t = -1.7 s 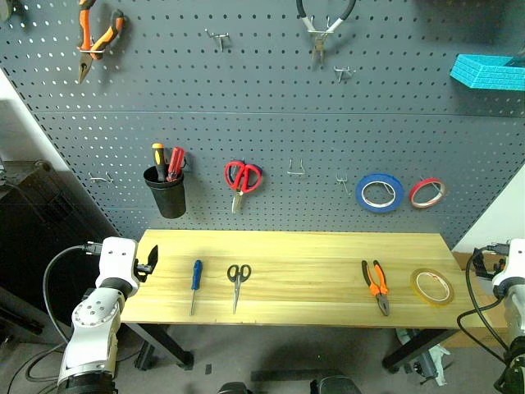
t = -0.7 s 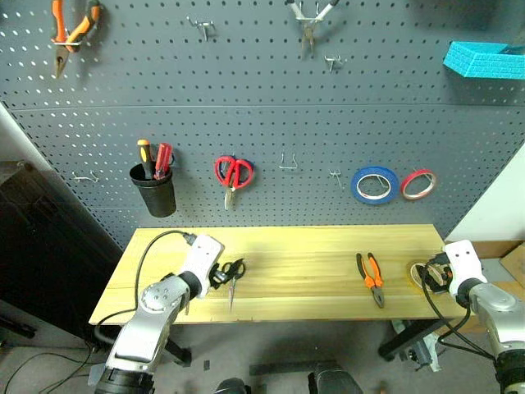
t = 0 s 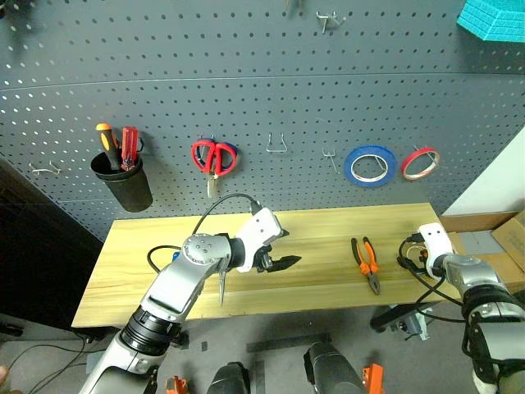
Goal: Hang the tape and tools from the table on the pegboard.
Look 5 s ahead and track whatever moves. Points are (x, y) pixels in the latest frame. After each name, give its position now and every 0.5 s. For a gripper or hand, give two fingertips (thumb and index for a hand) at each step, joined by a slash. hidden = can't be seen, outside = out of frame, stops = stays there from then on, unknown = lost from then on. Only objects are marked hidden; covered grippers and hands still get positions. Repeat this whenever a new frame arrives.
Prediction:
yellow tape roll: (418, 256) (414, 256) (408, 249) (389, 214) (369, 178) (355, 153) (352, 153) (348, 152) (344, 150) (349, 150) (353, 150)
orange and black pliers: (367, 265) (365, 264) (365, 263) (373, 264) (381, 265) (384, 265) (381, 262) (379, 258) (327, 219) (284, 120) (283, 81)
black-handled scissors: (223, 276) (221, 274) (221, 272) (226, 267) (231, 262) (232, 259) (230, 259) (228, 259) (225, 259) (228, 257) (230, 256)
blue screwdriver: (175, 277) hidden hidden hidden hidden (185, 262) (183, 261) (182, 260) (179, 261) (181, 259) (183, 257)
left gripper: (302, 258)/(290, 234) (299, 265)/(288, 240) (296, 265)/(285, 240) (294, 249)/(281, 225) (292, 234)/(276, 211) (288, 231)/(273, 208) (285, 250)/(274, 223) (283, 264)/(276, 236) (263, 244)/(248, 221) (254, 219)/(234, 200) (258, 207)/(237, 187)
right gripper: (399, 259)/(423, 253) (398, 263)/(420, 257) (391, 260)/(412, 254) (371, 233)/(390, 225) (350, 205)/(368, 195) (344, 219)/(366, 205) (358, 243)/(380, 235) (373, 263)/(388, 261) (326, 228)/(335, 226) (284, 141)/(294, 138) (281, 108)/(293, 104)
human hand: (5, 369)/(20, 392) (20, 373)/(23, 389) (13, 379)/(11, 392) outside outside outside outside outside outside outside outside

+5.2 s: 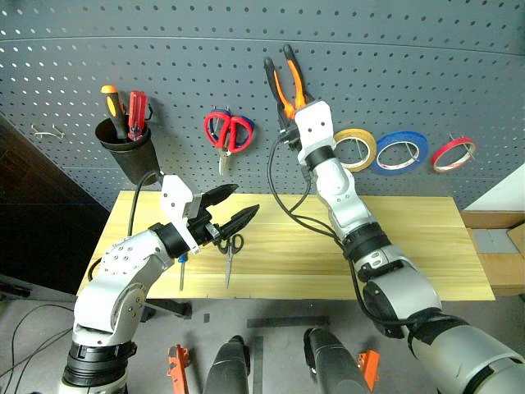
orange and black pliers: (290, 92) (295, 99) (300, 106) stops
black-handled scissors: (230, 256) (230, 256) (230, 256) (228, 257) (227, 257) (223, 224) (220, 169) (219, 150) (219, 146) (221, 144) (222, 142)
left gripper: (260, 205)/(239, 185) (252, 230)/(229, 217) (244, 254)/(219, 248) (238, 263)/(215, 261) (231, 262)/(220, 261) (223, 229)/(219, 228) (220, 179)/(215, 177) (219, 163)/(213, 161) (207, 199)/(188, 199) (190, 241)/(161, 241) (187, 250)/(167, 250)
right gripper: (286, 117)/(299, 113) (277, 174)/(293, 161) (267, 231)/(288, 208) (264, 249)/(286, 224) (267, 243)/(290, 221) (271, 222)/(296, 197) (267, 197)/(295, 171) (262, 184)/(291, 158) (260, 202)/(288, 177) (258, 231)/(283, 208) (249, 255)/(272, 228)

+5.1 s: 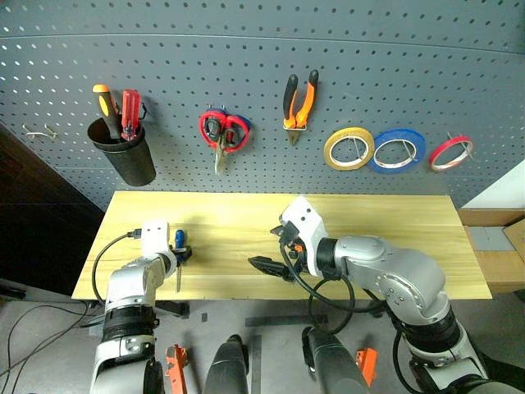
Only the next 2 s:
blue screwdriver: (180, 258) (167, 268) (144, 223) (123, 169) (118, 145)
left gripper: (186, 252)/(168, 251) (171, 256)/(162, 256) (148, 199)/(131, 198) (127, 132)/(101, 130) (113, 85)/(77, 89)
right gripper: (248, 259)/(270, 231) (240, 258)/(259, 222) (236, 233)/(257, 199) (234, 206)/(257, 171) (234, 184)/(258, 149)

